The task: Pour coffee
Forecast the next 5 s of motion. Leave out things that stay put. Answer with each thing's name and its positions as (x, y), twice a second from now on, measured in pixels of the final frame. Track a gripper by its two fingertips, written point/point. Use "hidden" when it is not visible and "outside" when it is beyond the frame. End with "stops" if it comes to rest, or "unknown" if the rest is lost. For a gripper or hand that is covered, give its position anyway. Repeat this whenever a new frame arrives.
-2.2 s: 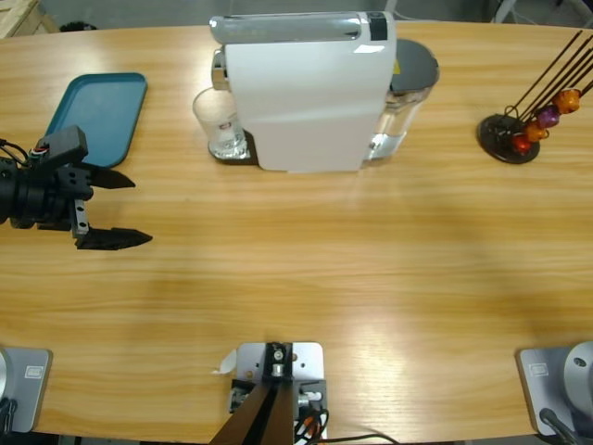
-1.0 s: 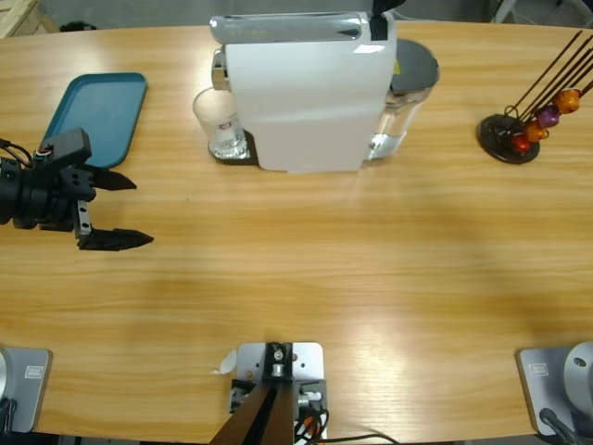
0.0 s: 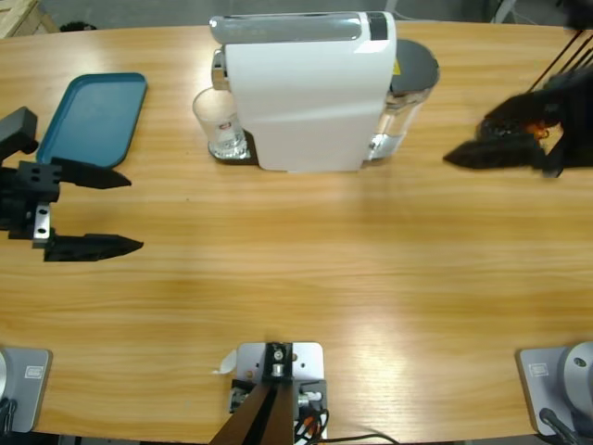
robot's left gripper: (105, 177)/(110, 240) (50, 200)/(56, 275) (57, 202)/(69, 267) (62, 201)/(76, 265) (60, 200)/(74, 264) (41, 177)/(67, 236) outside/(28, 90) (4, 51)/(45, 88) (12, 62)/(51, 110) (20, 67)/(57, 120) (21, 68)/(58, 121)
robot's right gripper: (464, 157)/(512, 110) (467, 194)/(514, 148) (462, 196)/(509, 149) (460, 199)/(506, 152) (459, 199)/(505, 152) (462, 203)/(507, 155) (460, 198)/(506, 151) stops

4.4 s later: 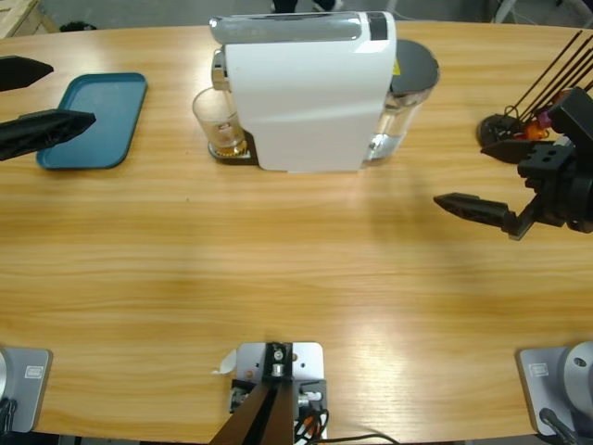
robot's left gripper: (18, 66)/(56, 118) (21, 68)/(58, 121) (23, 69)/(60, 123) (28, 73)/(64, 129) (43, 85)/(78, 140) (53, 95)/(87, 147) (50, 94)/(86, 145) (52, 100)/(87, 155) (62, 103)/(97, 145) (68, 104)/(108, 139) (65, 95)/(103, 136)
robot's right gripper: (457, 197)/(504, 149) (457, 195)/(503, 148) (457, 195)/(503, 148) (457, 195)/(503, 148) (454, 197)/(500, 150) (454, 197)/(500, 150) (454, 197)/(500, 150) (454, 198)/(500, 151) (454, 198)/(500, 151) (452, 200)/(497, 153) (447, 202)/(492, 157)

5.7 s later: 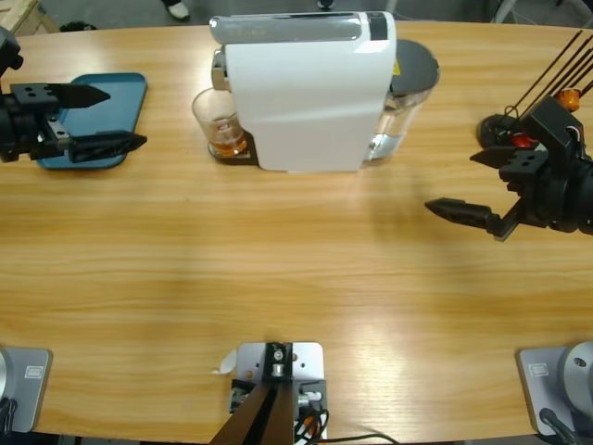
clear drinking glass: (221, 122) (221, 122) (221, 122) (221, 122) (221, 122) (221, 122) (221, 122) (221, 122) (206, 116) (134, 102) (75, 98)
robot's left gripper: (85, 94)/(118, 138) (121, 96)/(145, 140) (138, 83)/(156, 130) (160, 74)/(177, 116) (184, 83)/(198, 124) (199, 83)/(213, 124) (208, 98)/(215, 121) (212, 107)/(212, 107) (207, 106)/(207, 106) (119, 71)/(119, 71) (43, 83)/(43, 83)

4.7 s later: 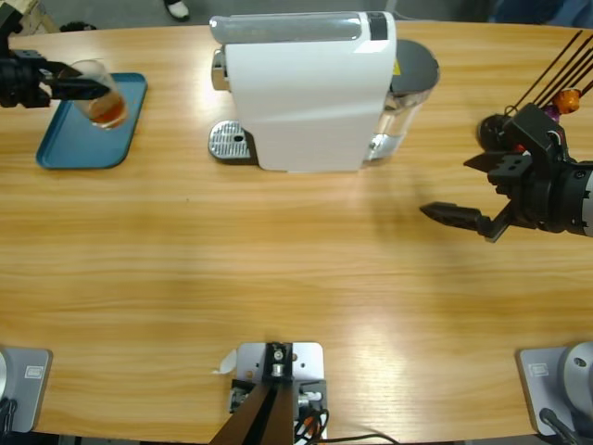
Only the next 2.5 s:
clear drinking glass: (94, 95) (63, 100) (78, 101) stops
robot's left gripper: (80, 79)/(80, 79) (45, 86)/(45, 86) (43, 86)/(78, 95) (49, 100)/(84, 109) outside/(11, 138) (35, 174)/(53, 216)

